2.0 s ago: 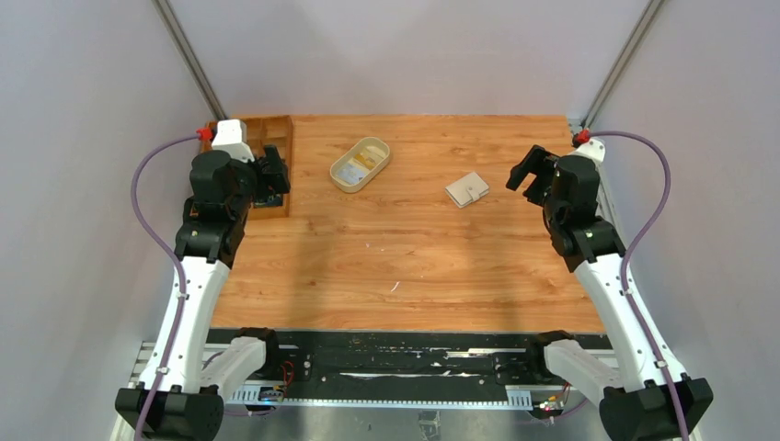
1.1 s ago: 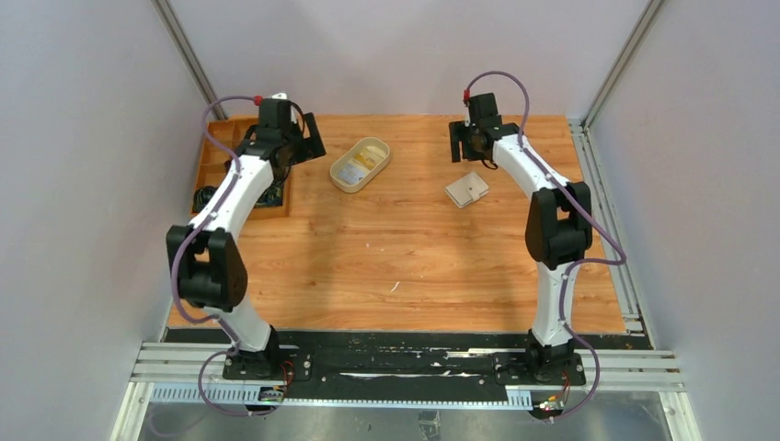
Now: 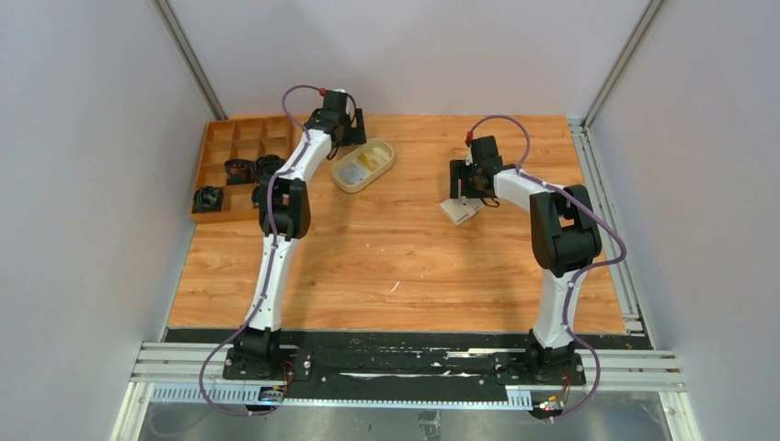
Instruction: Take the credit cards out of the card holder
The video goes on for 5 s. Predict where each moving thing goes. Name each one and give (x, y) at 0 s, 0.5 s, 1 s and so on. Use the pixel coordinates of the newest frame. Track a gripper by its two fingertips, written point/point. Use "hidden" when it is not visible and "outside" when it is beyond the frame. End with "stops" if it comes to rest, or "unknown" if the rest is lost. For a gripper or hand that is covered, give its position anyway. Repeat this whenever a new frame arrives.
beige card holder: (462, 207) (449, 226) (422, 248) (408, 259) (408, 259) (407, 259) (404, 258) (395, 254) (394, 253) (401, 263) (407, 262)
robot's left gripper: (335, 139)/(363, 135) (356, 145)/(383, 146) (342, 116)/(372, 117) (328, 152)/(359, 153) (368, 226)/(393, 229) (368, 230)/(393, 232) (374, 245)/(398, 247) (374, 248)/(400, 250) (370, 240)/(398, 242) (373, 243)/(400, 244) (364, 248)/(391, 249)
robot's right gripper: (450, 194)/(473, 193) (437, 213)/(460, 211) (401, 236)/(424, 229) (396, 236)/(417, 220) (407, 254)/(418, 245) (408, 256)/(414, 251) (407, 254)/(407, 254) (397, 243)/(397, 243) (393, 243)/(393, 243) (398, 244)/(398, 244) (430, 242)/(430, 242)

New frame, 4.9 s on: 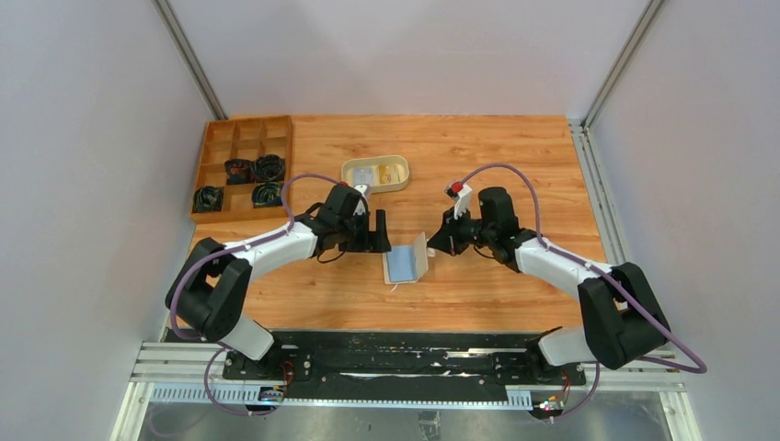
robot's left gripper: (364, 247)/(392, 248) (367, 259)/(389, 257) (380, 270)/(389, 267) (380, 276)/(387, 272) (378, 274)/(381, 271) (386, 272)/(386, 272) (389, 255)/(389, 255) (382, 263)/(382, 263) stops
robot's right gripper: (428, 243)/(428, 243) (437, 242)/(437, 242) (438, 247)/(438, 247) (437, 250)/(437, 250) (436, 251)/(436, 251) (435, 250)/(437, 249) (422, 224)/(444, 212) (391, 250)/(414, 241) (379, 248)/(405, 239) (380, 252)/(409, 241) (380, 255)/(408, 241)

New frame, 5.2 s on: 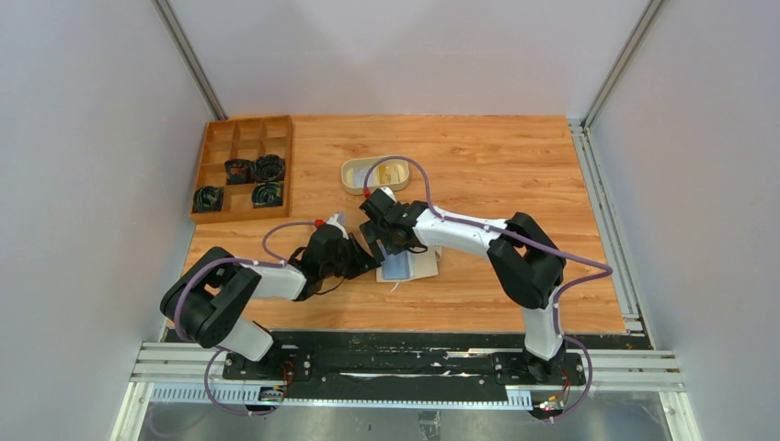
beige card holder: (407, 263) (402, 271) (396, 273) (388, 270) (379, 264) (372, 263) stops
silver-white credit card: hidden hidden (396, 275) (388, 271) (375, 264) (369, 263) (368, 262) (367, 262) (364, 260) (358, 258) (358, 258)
robot's left gripper: (380, 263)/(380, 263) (373, 263)/(373, 263) (367, 264)/(367, 264) (361, 261)/(361, 261) (349, 259)/(349, 259) (343, 260)/(343, 260) stops
robot's right gripper: (381, 256)/(409, 241) (383, 258)/(411, 244) (391, 258)/(419, 243) (394, 262)/(422, 245) (356, 239)/(378, 225) (365, 249)/(381, 246) (366, 257)/(383, 257) (365, 259)/(381, 261) (359, 256)/(374, 261) (351, 249)/(361, 255) (346, 255)/(357, 260)

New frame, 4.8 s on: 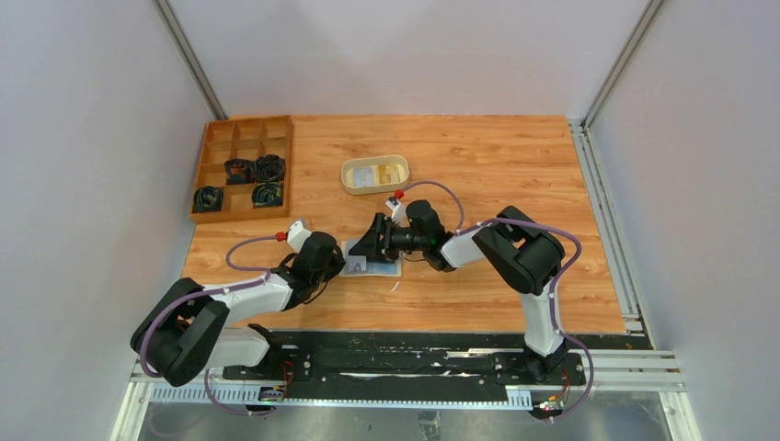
silver-white credit card: (357, 258) (358, 258) (368, 255) (377, 253) (391, 246) (380, 191) (372, 151) (371, 158) (363, 173) stops
robot's right gripper: (348, 254)/(359, 259) (347, 257)/(358, 262) (360, 252)/(370, 257) (378, 266)/(378, 266) (393, 257)/(393, 257) (383, 201)/(383, 201) (374, 157)/(374, 157) (373, 167)/(373, 167) (362, 181)/(362, 181) (358, 182)/(361, 182) (355, 181)/(368, 180)

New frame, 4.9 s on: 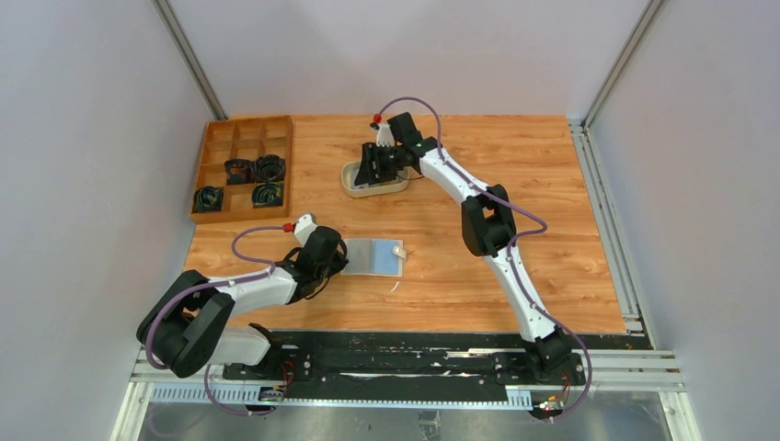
cream oval tray: (374, 177) (376, 179) (377, 181) (378, 184) (382, 186) (390, 189) (392, 189) (392, 189) (392, 192) (399, 203) (407, 211)
silver-white credit card: (364, 177) (364, 179) (365, 181) (367, 182) (371, 185) (378, 188) (380, 188) (380, 188) (380, 192) (386, 204) (392, 213)
robot's right gripper: (355, 182)/(366, 182) (364, 181)/(376, 179) (372, 194)/(383, 193) (377, 196)/(388, 193) (394, 197)/(404, 195) (413, 194)/(421, 192) (424, 185)/(432, 183) (422, 187)/(431, 185) (422, 194)/(427, 194) (428, 195)/(431, 195) (441, 211)/(443, 211)

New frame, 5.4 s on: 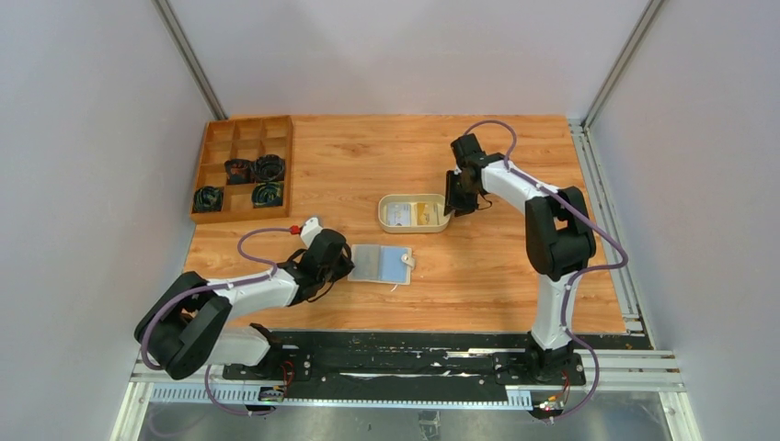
robot's right gripper: (446, 213)/(455, 214) (427, 176)/(458, 174) (376, 239)/(405, 232) (357, 252)/(386, 243) (351, 250)/(381, 241) (352, 260)/(382, 249) (354, 270)/(383, 257) (361, 270)/(389, 255) (363, 268)/(392, 251) (356, 254)/(386, 236) (361, 275)/(387, 268)

